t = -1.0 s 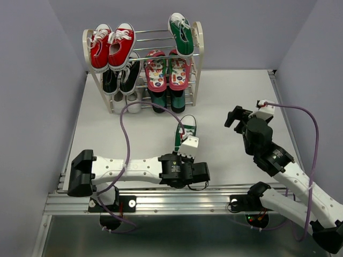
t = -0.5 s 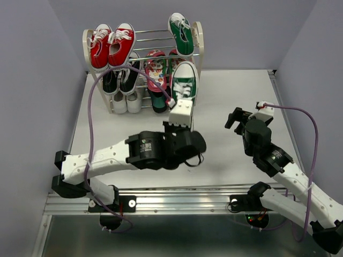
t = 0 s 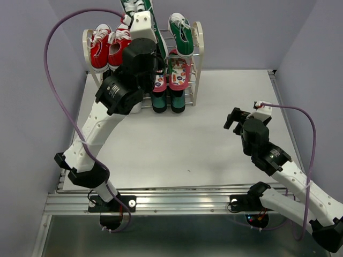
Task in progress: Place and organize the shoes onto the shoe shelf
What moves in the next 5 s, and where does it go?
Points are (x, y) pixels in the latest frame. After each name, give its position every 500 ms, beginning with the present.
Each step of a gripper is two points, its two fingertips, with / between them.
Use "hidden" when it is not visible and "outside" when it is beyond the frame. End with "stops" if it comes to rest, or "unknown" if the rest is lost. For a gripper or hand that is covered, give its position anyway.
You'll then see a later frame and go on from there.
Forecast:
green sneaker with white laces: (147, 23) (160, 26) (160, 31) (159, 35) (158, 39) (158, 40) (158, 40) (157, 39) stops
robot's left gripper: (157, 49)/(157, 49) (162, 52)/(162, 52) (154, 52)/(154, 52) (154, 51)/(155, 51) (152, 44)/(158, 45) (143, 48)/(165, 49) (149, 50)/(159, 50) (155, 49)/(159, 49) (158, 46)/(161, 46) (152, 45)/(164, 45) (145, 43)/(167, 42)
robot's right gripper: (230, 114)/(250, 119) (229, 115)/(250, 119) (228, 116)/(248, 120) (227, 116)/(247, 120) (226, 116)/(246, 120) (202, 85)/(223, 82) (177, 58)/(196, 52) (179, 44)/(194, 42) (181, 47)/(188, 46) (178, 47)/(189, 46) (177, 48)/(197, 46)

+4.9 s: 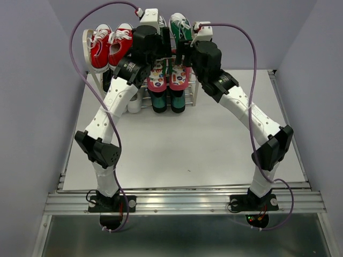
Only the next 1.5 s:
robot's left gripper: (149, 45)/(167, 44) (124, 63)/(147, 60) (118, 139)/(134, 129) (117, 144)/(132, 133)
robot's right gripper: (176, 49)/(193, 48) (196, 60)/(218, 59) (221, 128)/(239, 134) (224, 128)/(241, 137)

